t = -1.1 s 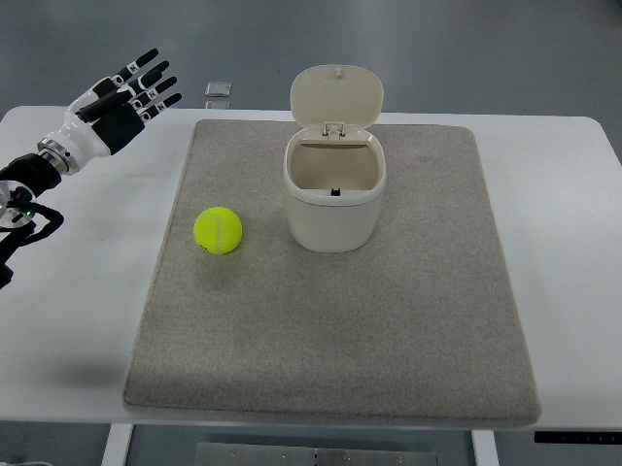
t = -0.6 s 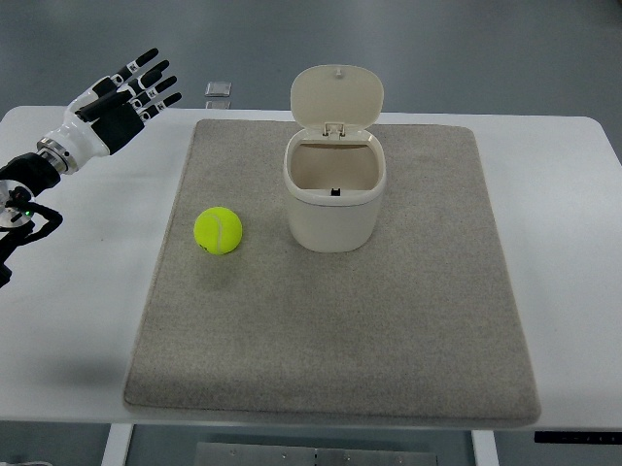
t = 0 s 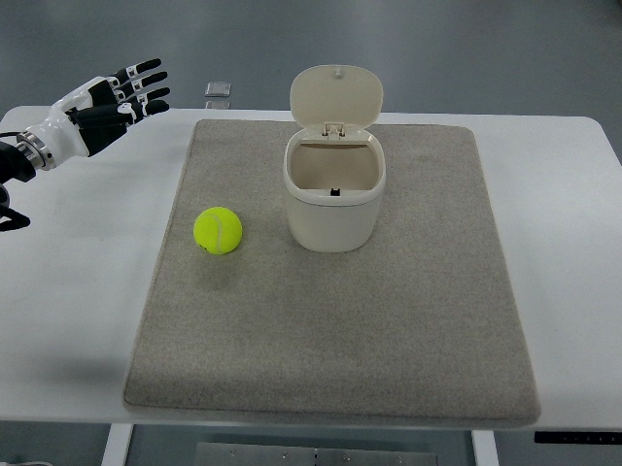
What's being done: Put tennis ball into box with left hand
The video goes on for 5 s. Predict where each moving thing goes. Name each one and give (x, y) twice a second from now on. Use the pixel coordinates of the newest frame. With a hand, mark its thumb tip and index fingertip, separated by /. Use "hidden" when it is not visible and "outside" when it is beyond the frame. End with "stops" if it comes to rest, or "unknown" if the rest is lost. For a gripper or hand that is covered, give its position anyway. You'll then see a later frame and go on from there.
yellow tennis ball: (218, 230) (218, 230) (218, 230) (218, 230) (218, 230) (217, 228) (216, 225) (205, 197) (234, 145) (290, 147) (328, 153)
left robot hand: (168, 106)/(159, 61) (154, 154)/(161, 87) (150, 200)/(179, 128) (175, 227)/(223, 157) (194, 247)/(245, 196) (200, 248)/(246, 208) (203, 245)/(242, 211) (192, 218)/(232, 184) (216, 168)/(265, 134) (270, 167)/(323, 137) (308, 173)/(360, 144)

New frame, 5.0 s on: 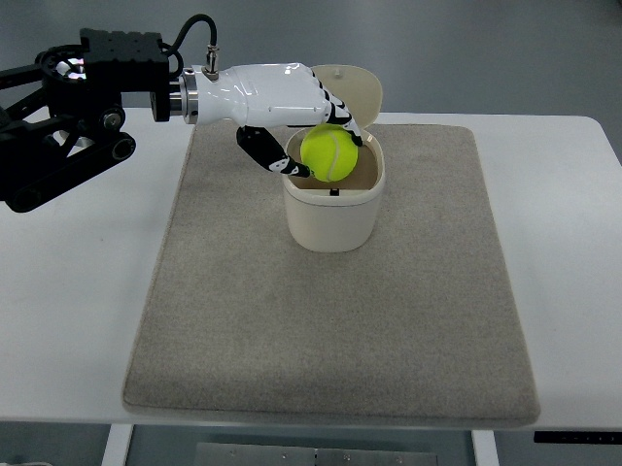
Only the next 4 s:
yellow tennis ball: (329, 153) (335, 162) (343, 176) (350, 189) stops
left robot hand: (310, 173)/(362, 145) (307, 180)/(372, 143) (257, 166)/(310, 96) (208, 151)/(248, 49) (194, 116)/(192, 26) (198, 116)/(190, 60) (181, 101)/(185, 70) (158, 74)/(168, 54) (157, 76)/(166, 56)

